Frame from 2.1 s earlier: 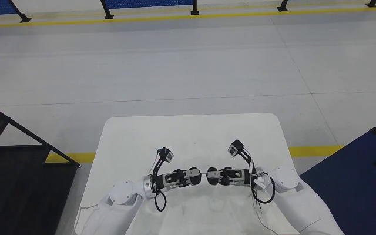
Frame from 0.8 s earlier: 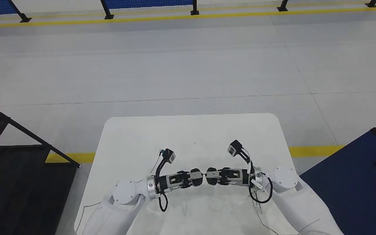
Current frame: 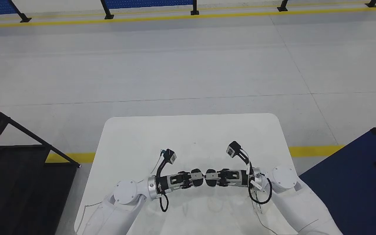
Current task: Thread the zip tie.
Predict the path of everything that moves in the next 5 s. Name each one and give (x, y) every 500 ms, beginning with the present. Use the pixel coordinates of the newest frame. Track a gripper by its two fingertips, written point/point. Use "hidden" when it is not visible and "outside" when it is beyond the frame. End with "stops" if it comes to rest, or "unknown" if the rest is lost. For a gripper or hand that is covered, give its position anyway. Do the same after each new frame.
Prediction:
black zip tie: (203, 175) (203, 175) (201, 174) (198, 172) (181, 164) (176, 163) stops
left gripper: (203, 174)/(203, 176) (203, 174)/(203, 176) (200, 173)/(200, 175) (197, 171)/(197, 174) (180, 163)/(180, 165) (175, 163)/(175, 165) stops
right gripper: (205, 176)/(205, 177) (205, 176)/(205, 177) (211, 171)/(209, 177) (217, 167)/(212, 177) (218, 166)/(213, 177) (226, 176)/(233, 183) (236, 188)/(247, 187) (245, 193)/(255, 190) (247, 197)/(257, 192) (247, 203)/(256, 195) (250, 204)/(257, 196)

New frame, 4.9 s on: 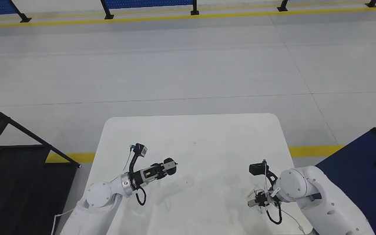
right gripper: (248, 204)/(257, 196) (256, 203)/(257, 196) (256, 202)/(256, 196) (256, 201)/(255, 195) (254, 199)/(253, 195) stops

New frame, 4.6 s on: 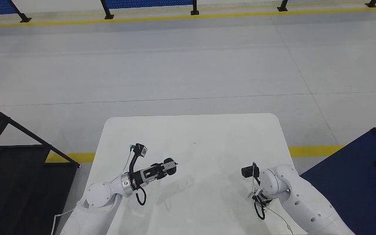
right gripper: (254, 199)/(253, 196) (254, 198)/(253, 196) (253, 198)/(253, 196) (253, 198)/(253, 196) (256, 200)/(255, 195) (255, 201)/(255, 196) (252, 198)/(251, 196) (250, 198)/(250, 196) (254, 196)/(254, 195) (257, 194)/(257, 192) (258, 192)/(258, 190)

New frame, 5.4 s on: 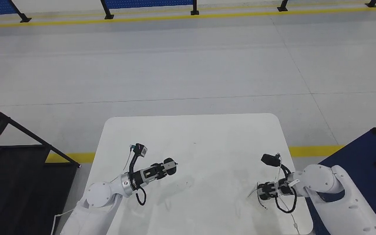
black zip tie: (258, 196) (253, 199) (251, 200) (247, 198) (245, 196) (244, 192) (244, 184) (249, 185) stops
right gripper: (258, 193)/(258, 191) (253, 196)/(253, 194) (251, 196)/(251, 195) (247, 193)/(247, 193) (243, 189)/(244, 191) (241, 184)/(242, 187) (240, 178)/(241, 179) (246, 179)/(247, 181) (248, 181)/(248, 182) stops

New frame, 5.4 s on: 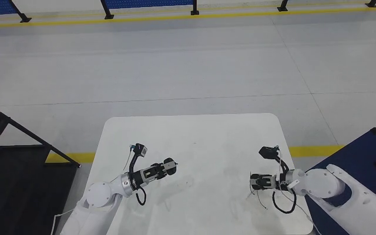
black zip tie: (250, 183) (254, 190) (254, 193) (252, 192) stops
right gripper: (250, 182)/(250, 183) (252, 186)/(253, 188) (253, 189)/(253, 191) (250, 190)/(251, 192) (249, 190)/(250, 192) (250, 190)/(252, 194) (252, 192)/(254, 195) (251, 195)/(253, 197) stops

